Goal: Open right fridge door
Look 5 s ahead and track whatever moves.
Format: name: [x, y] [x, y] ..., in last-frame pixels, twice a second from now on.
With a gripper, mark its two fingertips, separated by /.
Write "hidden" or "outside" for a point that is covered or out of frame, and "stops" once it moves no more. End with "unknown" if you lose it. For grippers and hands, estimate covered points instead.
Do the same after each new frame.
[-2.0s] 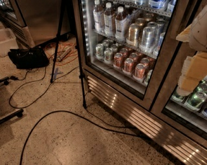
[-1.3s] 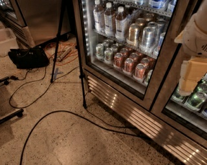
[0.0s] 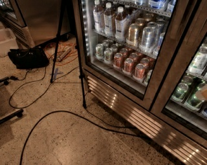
robot gripper: [198, 95]/[206, 61] [196, 99]/[206, 70] [186, 96]/[206, 69] [178, 91]/[205, 65] [176, 84]/[203, 57] [174, 85]/[203, 62] [168, 95]/[196, 81] [164, 103]/[192, 94] [162, 98]/[191, 86] [161, 92]/[193, 77] [162, 89]/[197, 71]

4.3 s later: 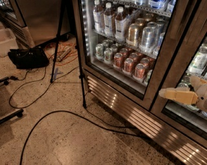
robot gripper: [160, 93]/[191, 79] [161, 90]/[195, 73] [163, 87]/[200, 68] [163, 83]/[202, 61] [164, 72]/[204, 50] [167, 61]/[206, 40] [169, 56]/[206, 35] [173, 50]/[206, 28] [176, 45]/[206, 23] [177, 44]/[206, 22] [176, 46]/[206, 23]

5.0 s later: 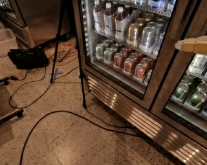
robot gripper: [176, 46]/[206, 23] [173, 48]/[206, 25] [170, 51]/[206, 26] [181, 51]/[206, 26] [186, 51]/[206, 26] [183, 52]/[206, 26] [176, 52]/[205, 25] [170, 51]/[204, 25] [169, 49]/[204, 23] [169, 46]/[206, 20] [169, 45]/[205, 20]

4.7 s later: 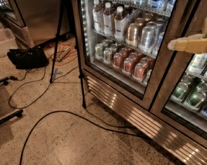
robot gripper: [169, 45]/[205, 20] [169, 45]/[205, 20] [169, 43]/[205, 19] [171, 38]/[202, 19] [177, 32]/[191, 22] [181, 28]/[183, 24] [180, 28]/[183, 24] [181, 28]/[183, 24] [177, 28]/[181, 22] [171, 32]/[181, 19] [161, 44]/[187, 16]

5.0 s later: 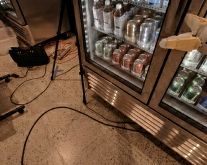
robot gripper: [161, 44]/[187, 16] [160, 45]/[185, 16] [160, 40]/[178, 19] [162, 32]/[170, 23] [164, 30]/[167, 24] [165, 30]/[167, 25] [166, 29]/[169, 24] [168, 28]/[170, 24] [171, 28]/[173, 23] [179, 26]/[181, 21] [195, 22]/[197, 17]

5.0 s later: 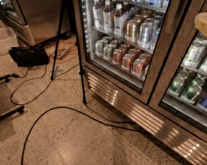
robot gripper: [195, 22]/[197, 17] [196, 24]/[198, 19] [192, 24]/[194, 19] [188, 23]/[189, 18] [186, 23]/[188, 18] [180, 30]/[193, 14] [173, 36]/[197, 10] [168, 41]/[201, 7] [166, 43]/[200, 7] [164, 42]/[200, 7] [163, 41]/[200, 8]

